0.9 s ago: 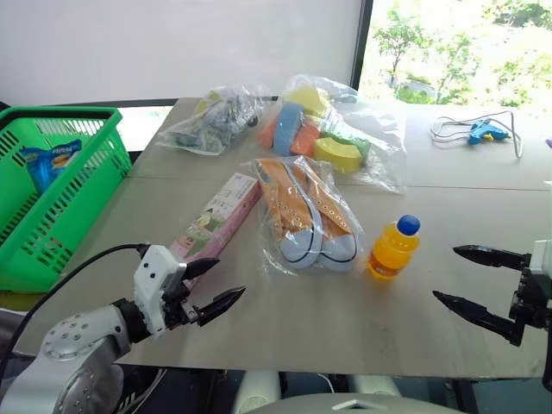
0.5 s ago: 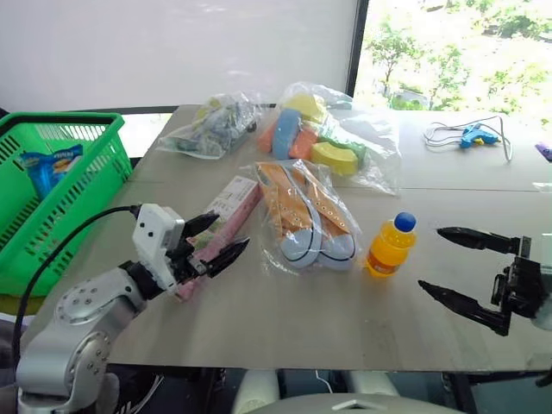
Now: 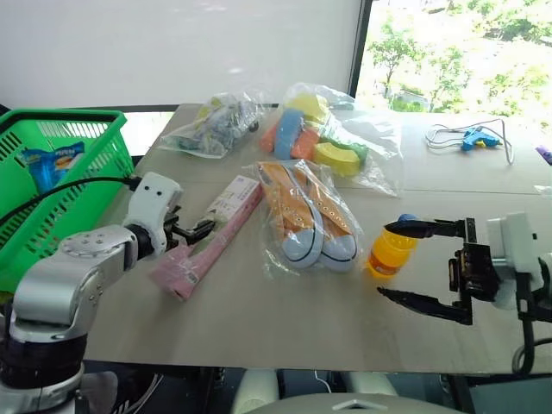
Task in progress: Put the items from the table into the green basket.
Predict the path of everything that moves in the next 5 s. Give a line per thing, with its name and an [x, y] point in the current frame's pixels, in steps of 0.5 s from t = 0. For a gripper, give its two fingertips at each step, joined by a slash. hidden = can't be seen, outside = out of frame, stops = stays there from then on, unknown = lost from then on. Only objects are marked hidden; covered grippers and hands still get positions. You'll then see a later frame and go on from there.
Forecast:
long pink box: [209, 236] [207, 234] [198, 223] hidden [3, 108] hidden hidden [13, 219] [16, 217] [9, 217] [7, 216]
bagged orange sneakers: [306, 216] [306, 216] [306, 216] [306, 216] [310, 215] [313, 215] [306, 216] [294, 217] [288, 210] [233, 168] [189, 168]
orange drink bottle with blue cap: [392, 248] [392, 248] [390, 248] [392, 248] [398, 249] [399, 249] [390, 247] [377, 243] stops
clear bag of gray items: [216, 126] [216, 127] [215, 128] [215, 124] [219, 120] [221, 122] [211, 126] [196, 133] [198, 133] [192, 132] [187, 131]
left gripper: [181, 207]/[215, 223] [184, 229]/[216, 243] [172, 234]/[204, 242] [0, 147]/[9, 153] outside outside [225, 190]/[247, 197] [270, 220]/[285, 224] [265, 215]/[271, 219] [208, 175]/[214, 179] [140, 169]/[156, 175]
right gripper: [384, 227]/[377, 288] [372, 220]/[364, 279] [367, 217]/[359, 275] [327, 147]/[314, 206] [232, 110]/[208, 160] [276, 123]/[256, 171] [330, 155]/[314, 204] [377, 195]/[360, 245] [383, 205]/[367, 258] [372, 198]/[356, 252] [362, 197]/[347, 250]

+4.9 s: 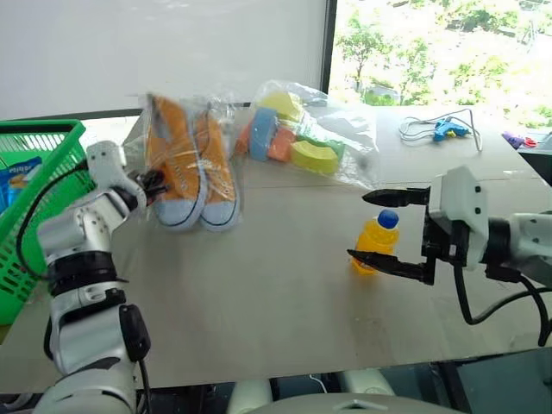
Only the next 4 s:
long pink box: [3, 219] [24, 205] [12, 221] hidden hidden hidden hidden [73, 176] [56, 184]
bagged orange sneakers: [191, 164] [181, 186] [170, 196] [137, 212] [105, 225] [93, 230] [136, 204] [205, 176] [213, 174]
orange drink bottle with blue cap: [376, 244] [389, 246] [378, 242] [359, 236] [345, 232] [318, 201] [137, 107] [16, 93] [38, 154]
clear bag of gray items: [184, 133] [201, 123] [188, 133] [151, 142] [117, 146] [106, 148] [152, 127] [226, 109] [234, 110]
left gripper: [158, 173]/[164, 177] [67, 155]/[122, 167] [246, 206]/[269, 234] [329, 227]/[339, 262] [340, 227]/[350, 259] [321, 197]/[334, 224] [136, 110]/[165, 125] [8, 98]/[45, 106] [16, 126]/[52, 125]
right gripper: [361, 198]/[347, 251] [362, 194]/[348, 248] [420, 221]/[400, 272] [469, 225]/[445, 273] [492, 199]/[477, 249] [465, 163]/[455, 213] [339, 96]/[324, 147] [247, 67]/[232, 121] [254, 75]/[239, 127]

